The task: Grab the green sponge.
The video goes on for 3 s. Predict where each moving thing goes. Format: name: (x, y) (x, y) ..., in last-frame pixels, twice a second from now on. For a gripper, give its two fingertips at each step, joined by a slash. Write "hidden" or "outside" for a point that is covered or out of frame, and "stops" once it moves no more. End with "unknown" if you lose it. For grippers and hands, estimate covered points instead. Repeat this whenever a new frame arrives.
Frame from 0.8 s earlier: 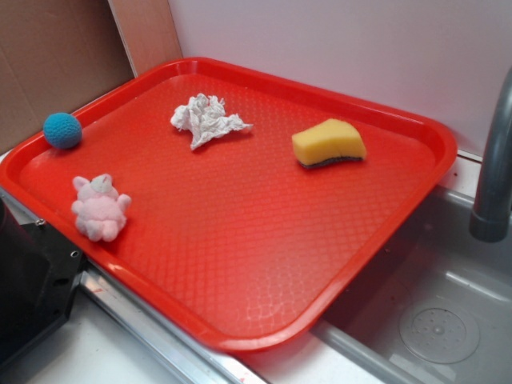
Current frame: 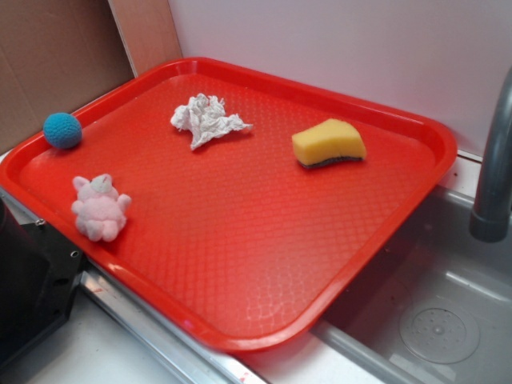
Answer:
yellow sponge with dark green scouring pad: (329, 143) (329, 143) (329, 143) (330, 143) (323, 141) (262, 88) (206, 37)
robot's right gripper: outside (175, 41)/(224, 54) (265, 100)/(313, 116) (322, 142)/(366, 162) (328, 146)/(361, 162) (271, 85)/(299, 90) (159, 34)/(186, 39)

